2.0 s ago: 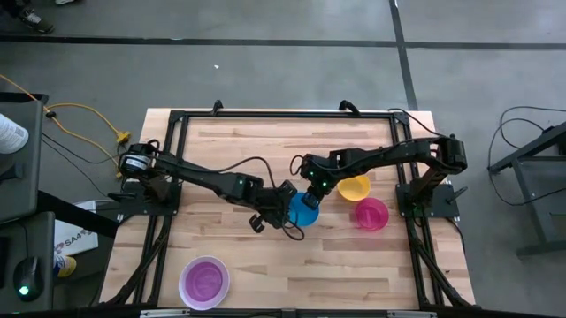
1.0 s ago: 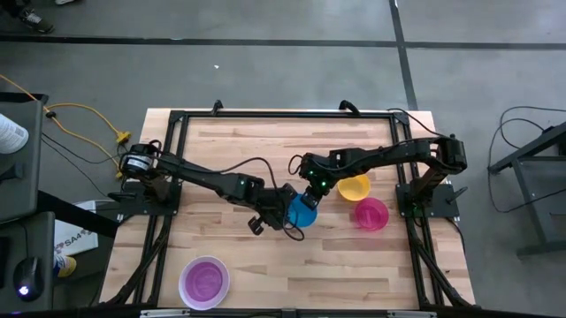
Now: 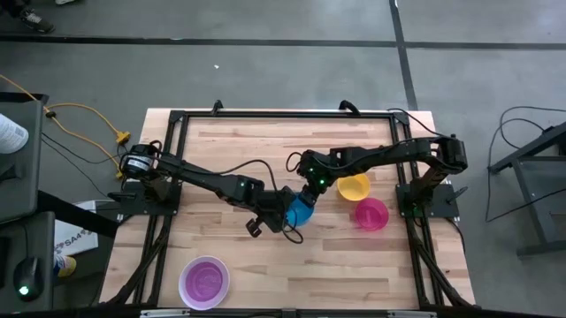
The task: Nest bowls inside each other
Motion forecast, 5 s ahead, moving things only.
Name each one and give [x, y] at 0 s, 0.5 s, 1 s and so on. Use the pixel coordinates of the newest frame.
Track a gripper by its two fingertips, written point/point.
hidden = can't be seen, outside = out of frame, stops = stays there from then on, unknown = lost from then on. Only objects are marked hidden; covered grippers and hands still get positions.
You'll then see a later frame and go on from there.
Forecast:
blue bowl: [297, 209] [296, 209] [296, 210] [291, 211] [280, 213] [260, 222] [231, 241] [209, 259] [205, 273] stops
robot's left gripper: [284, 216]/[284, 216] [283, 216]/[283, 216] [283, 218]/[283, 218] [278, 220]/[278, 220] [273, 221]/[273, 221] [248, 235]/[248, 235] [219, 259]/[219, 259] [201, 277]/[201, 277] [197, 292]/[197, 292] [196, 296]/[196, 297] [200, 297]/[199, 300]
robot's right gripper: [301, 200]/[302, 199] [299, 202]/[301, 199] [300, 205]/[302, 201] [301, 202]/[303, 198] [302, 198]/[304, 195] [300, 183]/[302, 179] [300, 177]/[303, 172] [299, 180]/[303, 175] [299, 178]/[302, 174] [298, 178]/[302, 174] [298, 183]/[302, 179]

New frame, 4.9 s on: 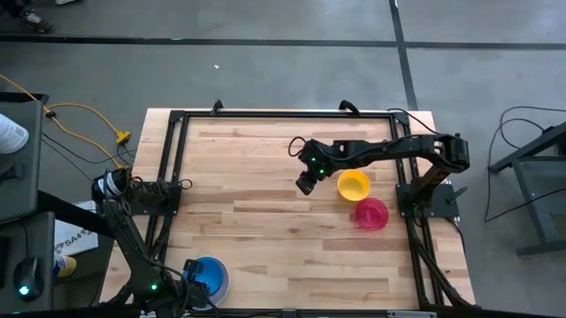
robot's left gripper: [199, 295]/[198, 298] [201, 300]/[200, 303] [225, 255]/[224, 257] [250, 232]/[249, 234] [267, 209]/[266, 211] stops
robot's right gripper: [298, 182]/[302, 178] [297, 185]/[301, 180] [305, 183]/[309, 178] [326, 175]/[330, 169] [351, 159]/[356, 155] [362, 172]/[367, 168] [364, 185]/[369, 180] [367, 183]/[372, 179] [366, 186]/[372, 182] [363, 187]/[368, 183] [365, 184]/[366, 184]

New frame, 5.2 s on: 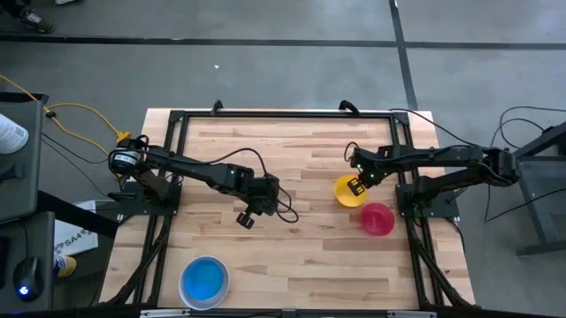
yellow bowl: [350, 191] [338, 185] [326, 189] [307, 199] [302, 205] [301, 211] [302, 214] [301, 214] [295, 222] [292, 222] [290, 222]
robot's left gripper: [270, 208]/[269, 209] [271, 208]/[270, 209] [278, 216]/[277, 217] [277, 217]/[275, 218] [276, 220]/[274, 221] [280, 222]/[278, 224] [279, 224]/[277, 226] [281, 222]/[276, 227] [278, 225]/[272, 230] stops
robot's right gripper: [362, 183]/[362, 183] [350, 177]/[350, 177] [338, 181]/[338, 181] [311, 190]/[311, 190] [311, 195]/[311, 195] [310, 199]/[310, 199] [311, 202]/[311, 202] [309, 202]/[309, 202] [304, 210]/[304, 210] [299, 208]/[299, 208] [298, 209]/[298, 209]

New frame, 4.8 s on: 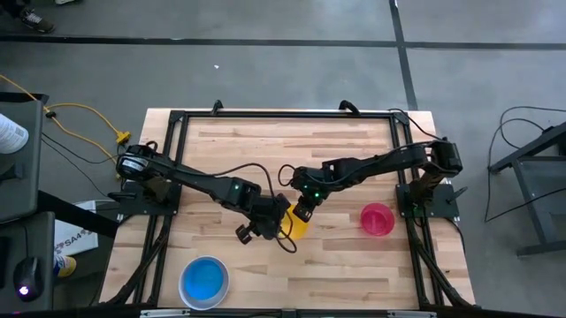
yellow bowl: [290, 222] [290, 222] [290, 223] [288, 223] [287, 222] [273, 223] [250, 234] [232, 249] [219, 263] [206, 277] [207, 277]
robot's left gripper: [277, 226]/[271, 231] [276, 227]/[273, 229] [276, 228]/[275, 228] [274, 229]/[273, 229] [271, 229]/[271, 229] [261, 231]/[261, 231] [241, 246]/[241, 246] [215, 276]/[215, 276] [201, 290]/[201, 290] [199, 297]/[199, 298] [201, 295]/[201, 298]
robot's right gripper: [298, 209]/[298, 209] [298, 209]/[298, 209] [296, 211]/[296, 210] [297, 219]/[298, 216] [297, 218]/[299, 214] [301, 215]/[303, 211] [298, 207]/[300, 202] [293, 202]/[296, 197] [290, 201]/[292, 197] [289, 204]/[291, 200] [289, 211]/[292, 206]

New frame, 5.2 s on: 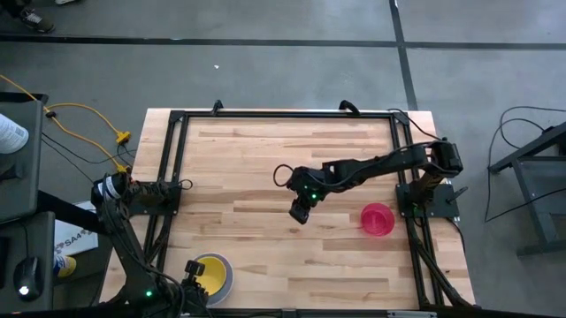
robot's left gripper: [203, 294]/[202, 297] [204, 296]/[203, 299] [228, 273]/[227, 275] [244, 238]/[244, 240] [253, 211]/[252, 213] [258, 209]/[257, 210] [265, 213]/[264, 214] stops
robot's right gripper: [290, 213]/[292, 208] [290, 219]/[293, 214] [310, 214]/[314, 209] [335, 203]/[340, 199] [356, 216]/[362, 212] [374, 233]/[381, 230] [377, 215]/[383, 212] [376, 206]/[381, 202] [375, 205]/[378, 200] [374, 206]/[376, 200] [371, 208]/[372, 202]

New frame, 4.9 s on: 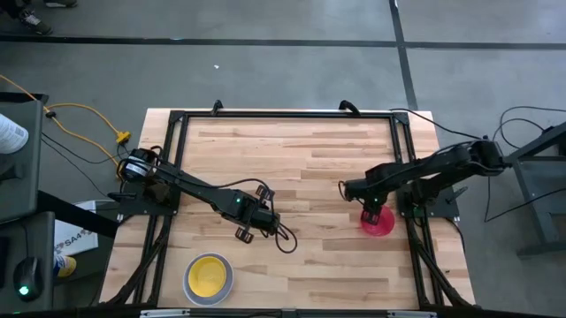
pink bowl: [378, 219] [377, 220] [365, 221] [339, 220] [314, 224] [304, 235] [299, 240] [294, 243] [290, 246] [291, 247] [290, 243]
robot's left gripper: [264, 213]/[263, 214] [264, 213]/[263, 214] [264, 213]/[263, 215] [265, 217]/[264, 218] [258, 241]/[257, 242] [258, 246]/[256, 248] [261, 254]/[259, 255] [266, 254]/[260, 259] [270, 256]/[263, 260] [272, 258]/[265, 262] [275, 251]/[269, 255]
robot's right gripper: [371, 208]/[373, 202] [368, 209]/[369, 204] [367, 207]/[367, 207] [349, 206]/[349, 206] [318, 211]/[318, 211] [310, 221]/[310, 221] [303, 231]/[303, 231] [298, 232]/[298, 232] [296, 233]/[296, 233] [295, 236]/[295, 236] [296, 229]/[296, 229]

